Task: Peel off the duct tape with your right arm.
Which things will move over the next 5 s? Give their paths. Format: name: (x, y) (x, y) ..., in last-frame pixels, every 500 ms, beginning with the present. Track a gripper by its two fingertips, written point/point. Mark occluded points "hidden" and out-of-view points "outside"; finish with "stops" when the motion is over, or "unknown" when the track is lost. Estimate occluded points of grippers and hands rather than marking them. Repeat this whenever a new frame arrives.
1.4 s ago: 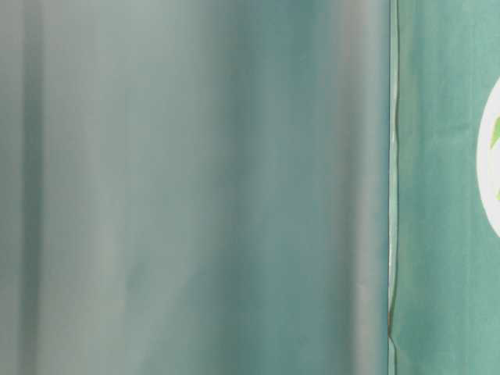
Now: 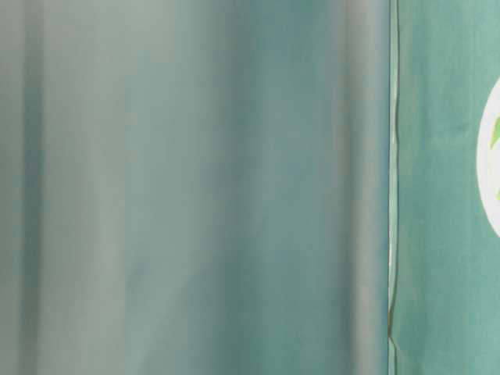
left gripper: outside outside outside (150, 154)/(173, 156) (255, 164)/(238, 155) (401, 193)/(364, 168) (498, 190)/(456, 168) outside outside outside outside

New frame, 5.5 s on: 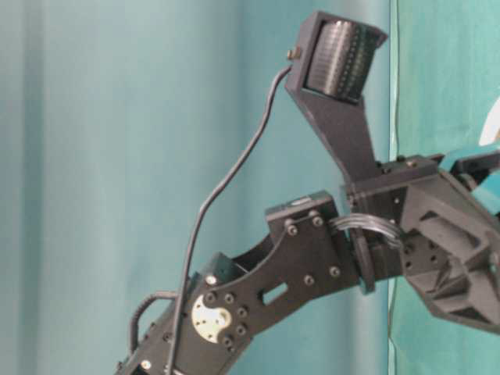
white duct tape roll: (493, 164) (413, 186) (285, 209) (258, 205) (278, 210) (284, 215) (290, 219) (295, 223) (298, 225) stops
left gripper: outside (481, 202)/(449, 191) (333, 222)/(312, 212) (302, 217)/(285, 209) (321, 222)/(304, 212) (326, 225)/(309, 216) (330, 229)/(312, 220) (336, 233)/(318, 224) (339, 236)/(321, 226) stops
right gripper: outside outside outside (223, 4)/(237, 0) (264, 95)/(281, 72) (277, 120)/(288, 102) (290, 142)/(295, 131) (295, 152)/(298, 145) (300, 148)/(301, 143) stops

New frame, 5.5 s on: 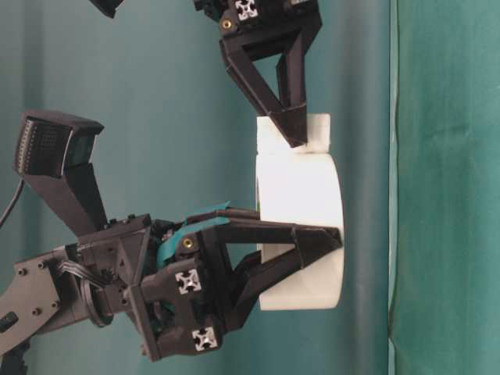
white duct tape roll: (300, 225) (302, 227) (303, 229) (307, 232) (319, 233) (331, 235) (348, 248) (370, 281) (342, 298) (326, 301) (318, 321)
left gripper: (342, 238)/(324, 227) (344, 240)/(326, 229) (345, 242)/(327, 231) (350, 245)/(331, 233) (368, 257)/(343, 239) (386, 268)/(356, 245) (408, 299)/(376, 271) (439, 362)/(411, 331) outside outside outside
right gripper: (298, 146)/(301, 141) (299, 150)/(302, 146) (300, 154)/(302, 150) (301, 157)/(303, 152) (302, 152)/(304, 148) (303, 147)/(304, 143) (305, 146)/(306, 142) (309, 151)/(311, 147) (311, 158)/(313, 155) (314, 164)/(316, 161) (320, 151)/(322, 148)

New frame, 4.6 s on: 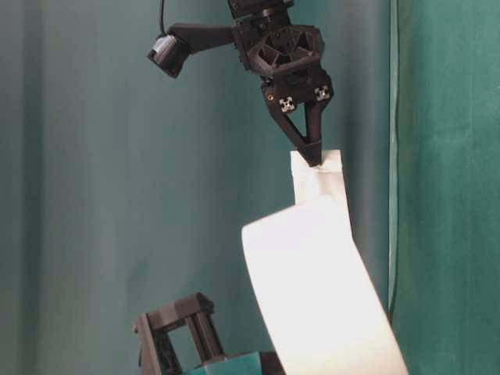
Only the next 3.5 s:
white duct tape roll: (324, 301) (316, 326) (303, 320) (270, 264) (264, 239) (207, 204) (137, 166) (59, 198)
left gripper: outside outside outside (354, 323)/(320, 301) (337, 281)/(306, 263) (262, 220)/(238, 212) (173, 157)/(157, 160) (69, 175)/(56, 175)
right gripper: (315, 166)/(316, 162) (322, 146)/(324, 144) (320, 148)/(323, 146) (318, 152)/(320, 149) (321, 144)/(323, 142) (319, 139)/(322, 136) (316, 134)/(320, 132) (330, 127)/(333, 125)

